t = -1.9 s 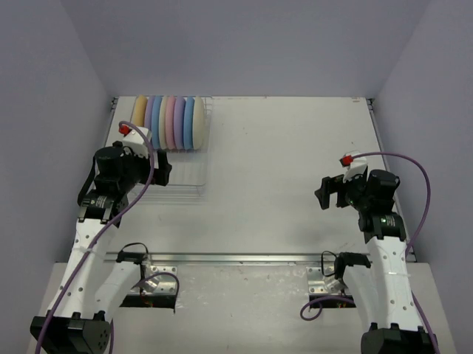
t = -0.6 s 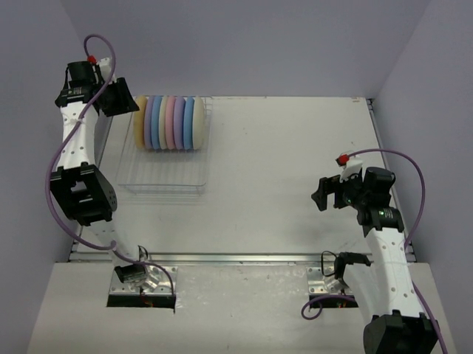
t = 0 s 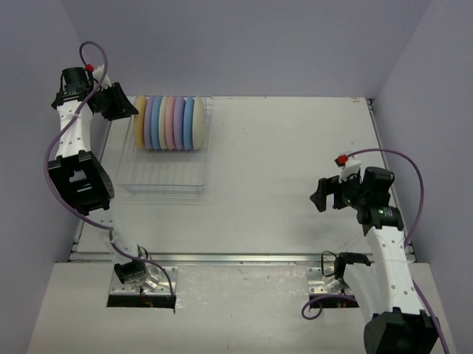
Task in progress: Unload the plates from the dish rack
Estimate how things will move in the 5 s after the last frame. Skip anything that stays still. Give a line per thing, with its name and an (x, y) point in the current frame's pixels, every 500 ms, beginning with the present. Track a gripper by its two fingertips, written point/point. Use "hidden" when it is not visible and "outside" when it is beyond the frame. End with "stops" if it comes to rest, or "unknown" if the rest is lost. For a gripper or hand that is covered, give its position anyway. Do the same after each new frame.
orange plate: (140, 122) (140, 122) (140, 122) (139, 112) (144, 82) (181, 101) (213, 134) (237, 157) (249, 167) (256, 165) (291, 141)
robot's left gripper: (132, 113)/(138, 112) (138, 114)/(141, 113) (145, 115)/(145, 115) (137, 109)/(137, 108) (126, 94)/(127, 94) (183, 121)/(183, 122) (217, 186)/(216, 187) (229, 186)/(229, 187) (235, 188)/(234, 189) (243, 173)/(231, 192) (184, 64)/(208, 92)
robot's right gripper: (311, 196)/(333, 188) (310, 197)/(331, 190) (310, 198)/(331, 190) (309, 198)/(331, 190) (310, 197)/(332, 190) (314, 162)/(333, 157) (296, 155)/(310, 157) (277, 169)/(289, 168) (276, 161)/(281, 160) (282, 159)/(282, 159) (330, 140)/(330, 140)

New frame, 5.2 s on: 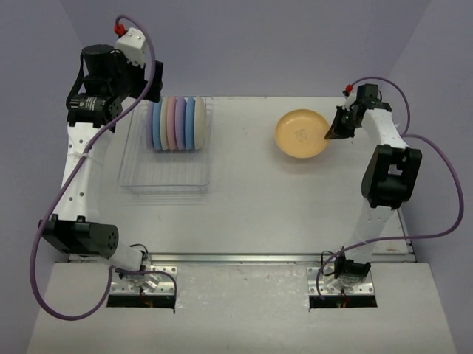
purple plate: (151, 123) (151, 123) (151, 123) (151, 123) (151, 123) (151, 123) (151, 123) (151, 122) (151, 116) (144, 78) (147, 73)
robot's left gripper: (132, 71)/(162, 83) (137, 112)/(160, 115) (139, 116)/(159, 117) (140, 119)/(156, 117) (146, 122)/(154, 121) (144, 120)/(148, 119) (149, 119)/(150, 118) (150, 116)/(150, 116) (149, 104)/(149, 104) (136, 72)/(136, 72) (141, 71)/(141, 71)
robot's right gripper: (327, 137)/(327, 137) (326, 132)/(326, 132) (325, 136)/(333, 137) (324, 136)/(338, 139) (318, 113)/(338, 117) (310, 128)/(327, 133) (307, 130)/(323, 136) (305, 132)/(320, 138) (304, 134)/(318, 141) (305, 130)/(319, 136) (307, 123)/(321, 130)

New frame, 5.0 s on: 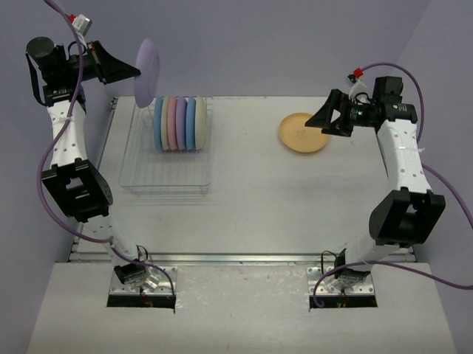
purple plate: (147, 73) (149, 77) (201, 108) (237, 150) (254, 161) (266, 159) (303, 129) (312, 120) (309, 122) (302, 131) (302, 131)
robot's left gripper: (140, 71)/(140, 71) (151, 69)/(151, 69) (220, 124)/(220, 124) (239, 179)/(239, 179) (249, 195)/(249, 195) (253, 185)/(248, 202) (211, 116)/(228, 144) (144, 109)/(174, 116) (146, 118)/(173, 120) (139, 121)/(159, 119) (153, 116)/(159, 116)
robot's right gripper: (307, 124)/(321, 131) (309, 123)/(322, 130) (309, 126)/(324, 133) (289, 144)/(307, 146) (280, 160)/(290, 158) (284, 159)/(284, 159) (325, 127)/(325, 127) (336, 127)/(336, 127) (329, 130)/(329, 130) (313, 130)/(326, 136) (319, 115)/(333, 121)

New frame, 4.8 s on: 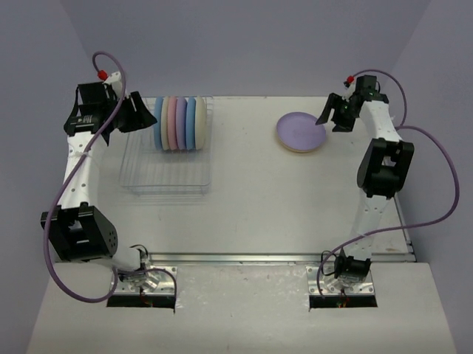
blue plate: (159, 123) (159, 123) (159, 123) (159, 123) (159, 121) (159, 120) (152, 97) (160, 81) (222, 138) (248, 163) (251, 162)
robot's left gripper: (146, 121)/(156, 120) (149, 109)/(154, 109) (155, 115)/(159, 114) (154, 114)/(158, 113) (160, 116)/(161, 116) (159, 112)/(159, 112) (149, 93)/(149, 93) (162, 79)/(162, 79) (237, 169)/(237, 169) (241, 190)/(241, 190) (244, 192)/(244, 192)
robot's right gripper: (317, 123)/(331, 129) (313, 120)/(330, 127) (310, 123)/(327, 131) (308, 125)/(325, 132) (305, 126)/(321, 133) (304, 126)/(320, 133) (302, 127)/(319, 134) (303, 120)/(320, 126) (305, 120)/(324, 125) (284, 153)/(299, 150) (281, 155)/(291, 151)

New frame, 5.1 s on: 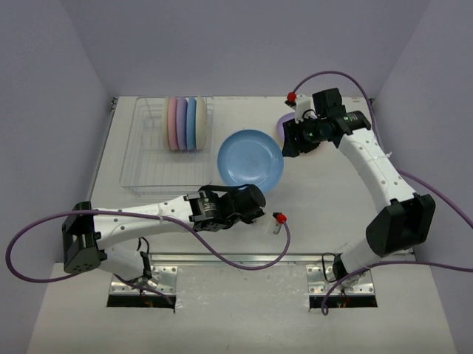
blue plate: (251, 162) (248, 168) (248, 169) (248, 168) (266, 149) (295, 119) (300, 125) (301, 130) stops
robot's left gripper: (244, 193)/(244, 193) (241, 197)/(241, 197) (241, 198)/(241, 198) (243, 196)/(243, 196) (244, 173)/(238, 200) (169, 87)/(198, 107) (142, 105)/(171, 111) (136, 112)/(162, 112) (148, 113)/(161, 112) (152, 116)/(159, 114) (160, 120)/(165, 118)
robot's right gripper: (282, 154)/(291, 150) (280, 148)/(289, 144) (273, 155)/(279, 153) (270, 159)/(271, 159) (283, 150)/(283, 150) (328, 117)/(328, 117) (320, 129)/(320, 129) (321, 129)/(325, 131) (316, 124)/(333, 129) (316, 117)/(335, 121) (308, 126)/(326, 130)

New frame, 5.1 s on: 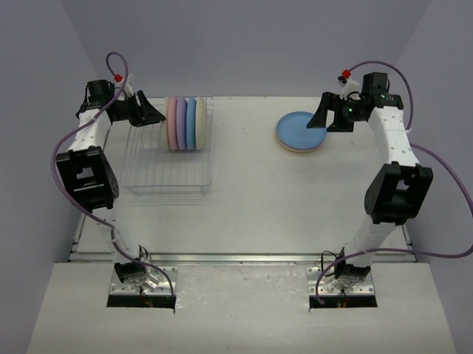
cream plate: (166, 123) (166, 123) (164, 115) (154, 87) (204, 105) (239, 143) (254, 160) (260, 159) (279, 135) (295, 119) (303, 125)
robot's left gripper: (161, 119)/(165, 118) (167, 118)/(167, 118) (164, 109)/(164, 109) (155, 88)/(155, 88) (222, 123)/(222, 123) (245, 192)/(245, 192) (251, 190)/(251, 190) (255, 171)/(250, 199) (180, 85)/(208, 104) (142, 105)/(169, 105) (149, 113)/(174, 112)
robot's right gripper: (308, 126)/(326, 130) (307, 126)/(324, 129) (307, 126)/(324, 129) (307, 124)/(324, 128) (310, 111)/(328, 116) (295, 142)/(314, 144) (280, 161)/(288, 159) (283, 158)/(283, 158) (317, 128)/(317, 128) (320, 120)/(320, 120) (325, 128)/(325, 128)

